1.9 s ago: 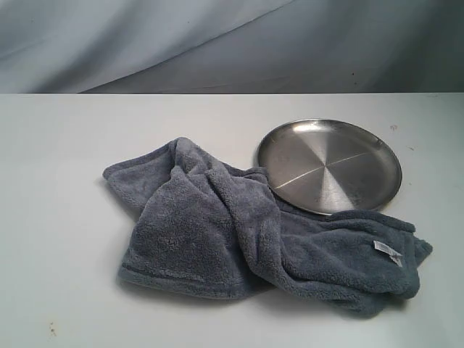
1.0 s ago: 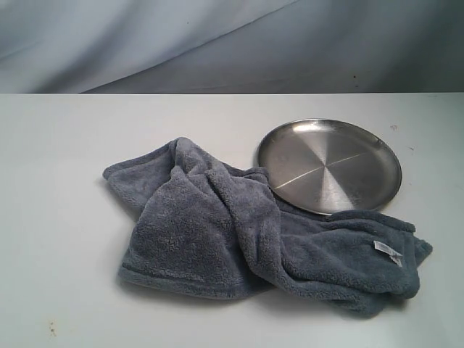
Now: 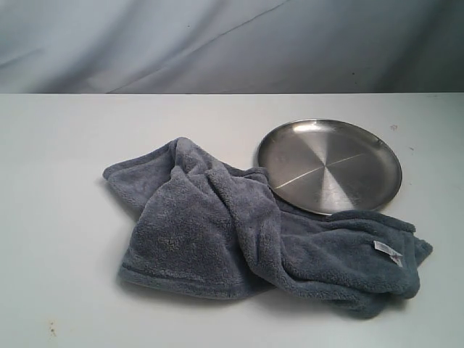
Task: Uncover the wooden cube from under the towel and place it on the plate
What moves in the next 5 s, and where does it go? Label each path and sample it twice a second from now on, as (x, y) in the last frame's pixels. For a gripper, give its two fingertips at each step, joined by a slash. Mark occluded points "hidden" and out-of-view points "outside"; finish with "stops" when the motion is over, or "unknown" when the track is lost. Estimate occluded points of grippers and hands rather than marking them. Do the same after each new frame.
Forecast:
robot's right gripper: outside outside outside outside (351, 154)/(351, 154) (234, 171)/(234, 171) (227, 184)/(227, 184) (237, 180)/(237, 180) (205, 148)/(205, 148) (133, 191)/(133, 191) (114, 294)/(114, 294)

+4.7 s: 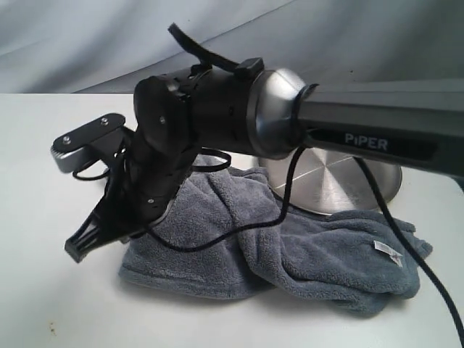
robot's right gripper: (119, 236)/(119, 236) (142, 308)/(142, 308) (264, 268)/(264, 268) (290, 185)/(290, 185) (253, 133)/(253, 133) (143, 179)/(143, 179) (124, 344)/(124, 344) (255, 273)/(255, 273) (257, 127)/(257, 127) (120, 306)/(120, 306) (234, 223)/(234, 223)

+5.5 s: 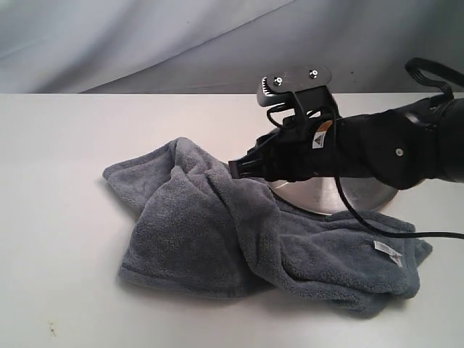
grey towel: (251, 235) (251, 235) (251, 235) (251, 235) (251, 231) (251, 204) (250, 210) (248, 221) (247, 221) (244, 221) (241, 216)
robot's right gripper: (250, 159)/(268, 154) (239, 185)/(276, 175) (234, 159)/(270, 154) (218, 199)/(252, 188) (232, 178)/(234, 177) (223, 109)/(225, 109) (206, 117)/(208, 117) (191, 159)/(228, 145) (176, 244)/(205, 215) (181, 214)/(182, 212) (188, 126)/(189, 126)

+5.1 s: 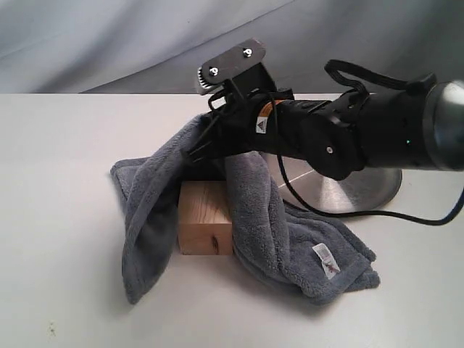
wooden cube: (207, 218) (206, 219) (201, 223) (179, 239) (164, 249) stops
robot's right gripper: (206, 122)/(208, 122) (225, 170)/(226, 170) (223, 173)/(224, 173) (191, 212)/(192, 211) (173, 174)/(203, 157) (127, 219)/(177, 184) (126, 242)/(188, 197) (120, 246)/(185, 202) (120, 245)/(183, 200) (126, 261)/(184, 215) (124, 271)/(184, 226)

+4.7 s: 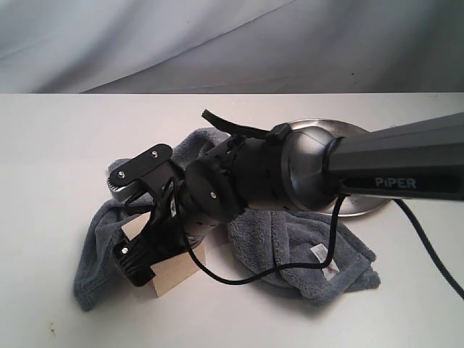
wooden cube: (164, 249) (163, 249) (160, 253) (162, 255) (168, 261) (197, 217) (226, 169) (261, 155) (298, 153) (324, 152) (326, 155)
robot's right gripper: (127, 270)/(185, 223) (123, 271)/(183, 227) (129, 269)/(180, 231) (130, 270)/(181, 233) (135, 275)/(186, 236) (138, 247)/(189, 207) (168, 181)/(223, 146) (267, 114)/(325, 95) (297, 124)/(350, 114) (294, 143)/(342, 136) (299, 147)/(344, 143)

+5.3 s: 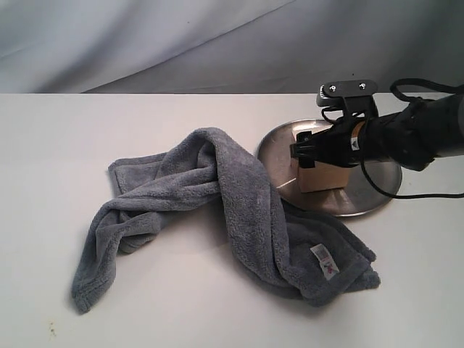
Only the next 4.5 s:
robot's right gripper: (297, 152)/(341, 148) (296, 155)/(347, 150) (305, 100)/(362, 84) (331, 81)/(332, 80) (365, 2)/(365, 2) outside outside outside outside outside

